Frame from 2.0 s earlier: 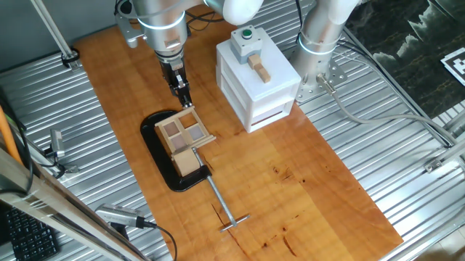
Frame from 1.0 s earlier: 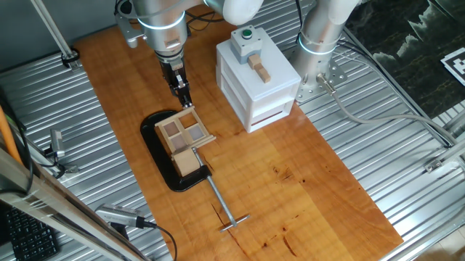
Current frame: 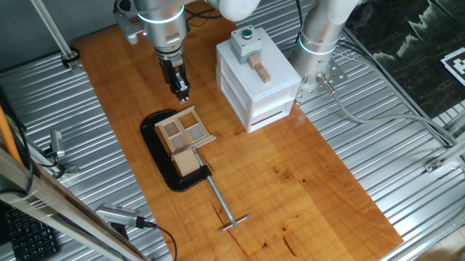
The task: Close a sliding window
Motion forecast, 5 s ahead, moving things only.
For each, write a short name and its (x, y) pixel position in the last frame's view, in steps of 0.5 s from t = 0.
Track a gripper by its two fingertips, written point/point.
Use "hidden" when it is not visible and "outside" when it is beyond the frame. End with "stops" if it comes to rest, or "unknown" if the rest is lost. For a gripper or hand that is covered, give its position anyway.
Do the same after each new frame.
gripper: (183, 102)/(176, 91) (180, 97)/(179, 97) (179, 97)/(179, 97) (180, 97)/(180, 97) (183, 105)/(183, 105) (194, 105)/(194, 105) (195, 117)/(195, 117) (198, 126)/(198, 126) (198, 128)/(198, 128) stops

